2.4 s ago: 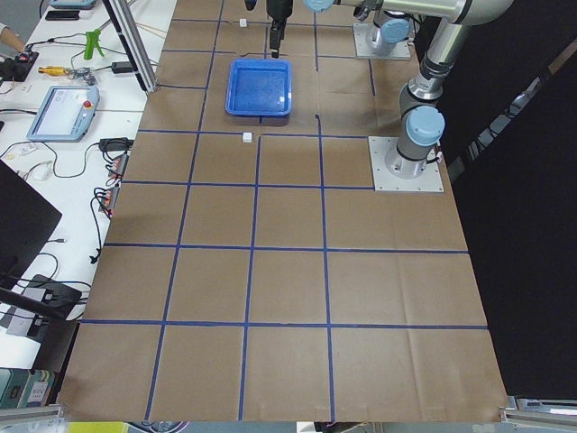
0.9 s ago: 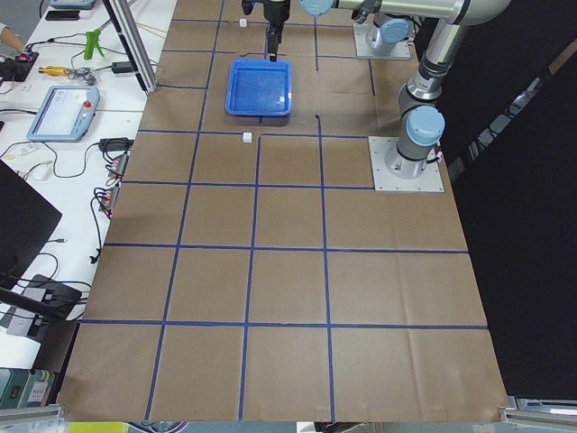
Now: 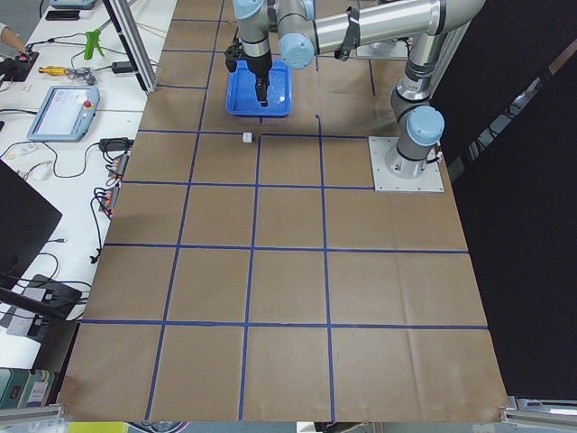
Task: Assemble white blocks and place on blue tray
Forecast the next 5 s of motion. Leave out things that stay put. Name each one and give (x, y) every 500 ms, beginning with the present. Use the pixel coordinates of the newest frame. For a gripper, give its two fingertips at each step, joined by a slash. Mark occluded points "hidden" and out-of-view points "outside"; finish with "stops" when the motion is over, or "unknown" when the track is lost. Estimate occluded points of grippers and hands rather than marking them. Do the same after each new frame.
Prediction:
white block: (247, 137) (247, 137) (247, 137) (247, 137) (247, 137) (246, 137) (251, 121) (257, 102) (261, 90) stops
white block: (243, 23) (243, 23) (243, 23) (243, 23) (243, 23) (243, 23) (243, 22) (244, 22) (244, 18) (245, 8) (255, 5)
robot's left gripper: (265, 105)/(267, 86) (251, 128)/(253, 110) (244, 140)/(247, 123) (246, 143)/(249, 127) (247, 145)/(250, 131) (246, 142)/(248, 135) (243, 130)/(246, 124) (251, 101)/(258, 98) (260, 90)/(268, 90) (263, 91)/(270, 92) (261, 94)/(269, 95)
robot's right gripper: outside outside outside (256, 10)/(239, 9) (257, 20)/(240, 18) (257, 21)/(240, 20) (255, 23)/(241, 22) (252, 24)/(244, 23) (250, 20)/(243, 19) (250, 8)/(243, 7) (261, 5)/(254, 4)

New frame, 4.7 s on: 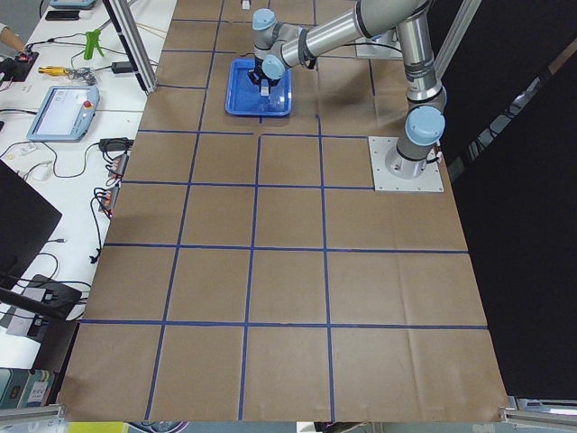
white block: (245, 5) (261, 5) hidden hidden hidden hidden (260, 76) (262, 81) (264, 83) stops
robot's left gripper: (262, 92)/(270, 93) (261, 95)/(270, 96) (258, 87)/(277, 88) (255, 73)/(277, 72) (261, 69)/(283, 60) (262, 64)/(276, 50) (257, 60)/(263, 44) (260, 59)/(265, 43) stops
robot's right gripper: (252, 6)/(245, 5) (268, 7)/(260, 6) (275, 16)/(268, 15) (272, 22)/(265, 21) (268, 39)/(260, 37) (264, 62)/(256, 60) (266, 77)/(258, 76) (268, 82)/(260, 81) (270, 86)/(262, 85) stops

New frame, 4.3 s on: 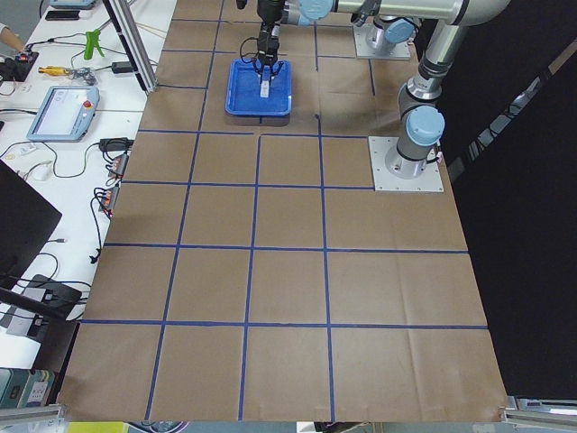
robot's right gripper: (270, 86)/(263, 85) (271, 87)/(263, 86) (272, 88)/(264, 87) (272, 88)/(264, 88) (270, 88)/(263, 87) (270, 88)/(263, 87) (270, 89)/(263, 88) (271, 89)/(263, 88) (275, 87)/(258, 85) (268, 78)/(248, 74) (263, 53)/(246, 47)

